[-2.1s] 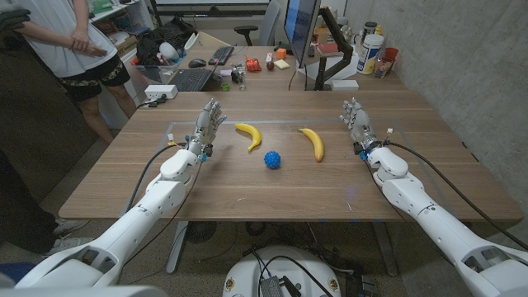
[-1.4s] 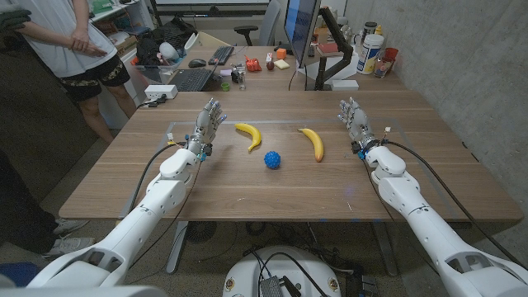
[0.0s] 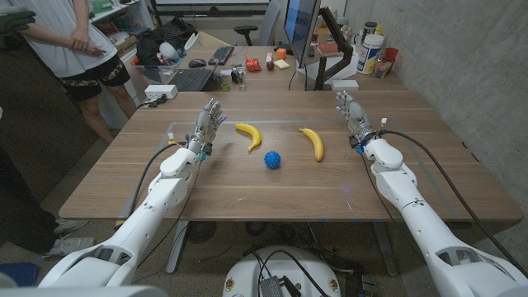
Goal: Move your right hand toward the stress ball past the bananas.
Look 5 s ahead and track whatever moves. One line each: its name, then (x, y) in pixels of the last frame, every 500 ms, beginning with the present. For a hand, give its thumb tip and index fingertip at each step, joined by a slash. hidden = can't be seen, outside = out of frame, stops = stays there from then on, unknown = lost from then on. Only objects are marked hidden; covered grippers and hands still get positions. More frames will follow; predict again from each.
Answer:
right robot hand: (344, 92)/(337, 93) (343, 88)/(337, 89) (342, 85)/(335, 87) (341, 82)/(334, 84) (340, 79)/(332, 81) (338, 76)/(331, 77) (336, 73)/(329, 73) (333, 70)/(328, 69) (331, 68)/(325, 65) (329, 66)/(322, 61) (326, 65)/(319, 59)

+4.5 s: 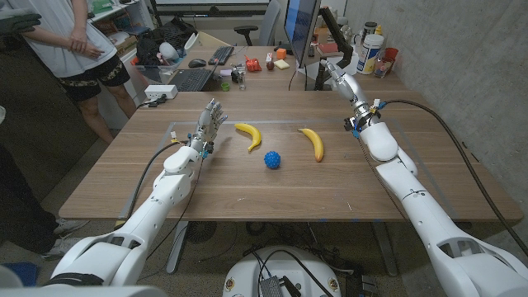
right robot hand: (328, 66)/(322, 61) (326, 65)/(319, 59) (324, 64)/(317, 57) (322, 64)/(314, 56) (318, 64)/(311, 56) (314, 66)/(308, 57) (311, 68)/(304, 60) (307, 72)/(299, 63) (303, 75)/(296, 66) (299, 79)/(292, 68) (295, 83)/(289, 70)

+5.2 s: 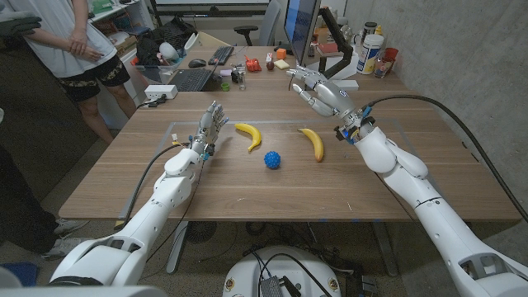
right robot hand: (293, 85)/(287, 72) (288, 92)/(282, 78) (284, 97)/(278, 84) (280, 102)/(274, 90) (275, 108)/(269, 96) (271, 113)/(265, 101) (267, 117)/(261, 104) (264, 120)/(259, 108) (263, 125)/(257, 112) (261, 128)/(255, 115) (258, 129)/(254, 117)

